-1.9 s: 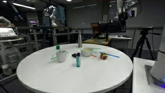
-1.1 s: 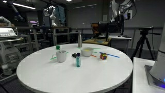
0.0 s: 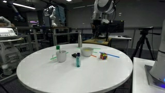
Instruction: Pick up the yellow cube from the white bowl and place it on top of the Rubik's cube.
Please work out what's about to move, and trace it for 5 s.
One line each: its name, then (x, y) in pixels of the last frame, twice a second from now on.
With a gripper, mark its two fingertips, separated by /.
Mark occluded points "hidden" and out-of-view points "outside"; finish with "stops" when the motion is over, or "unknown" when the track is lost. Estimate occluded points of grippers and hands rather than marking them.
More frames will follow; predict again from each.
gripper: (96, 36)/(94, 38) (92, 40)/(89, 42) (91, 41)/(88, 43) (91, 43)/(87, 45) (90, 44)/(86, 46) (90, 46)/(86, 47) (89, 46)/(85, 48) (89, 48)/(84, 49) (90, 49)/(85, 51) (90, 50)/(86, 52) (90, 51)/(86, 53)

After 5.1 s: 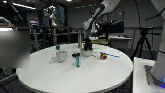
yellow cube: (87, 52) (88, 52) (88, 49) (90, 43) (97, 44) (103, 45) (106, 46) (106, 47) (105, 49) (104, 49) (104, 50)
gripper: (90, 52)/(86, 53) (90, 52)/(87, 53) (89, 49)/(87, 50) (92, 43)/(90, 44) (98, 43)/(96, 44) (105, 44)/(103, 45) (108, 45)/(105, 46) (108, 47)/(106, 49) (107, 48)/(105, 49) (106, 49)/(104, 50) (106, 50)/(103, 51)

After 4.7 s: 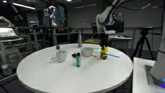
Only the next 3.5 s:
gripper: (106, 49)/(104, 51) (106, 50)/(103, 51) (105, 50)/(103, 51) (106, 50)/(103, 51) (106, 50)/(103, 51) (106, 49)/(102, 51) (107, 48)/(102, 50) (108, 38)/(104, 39)

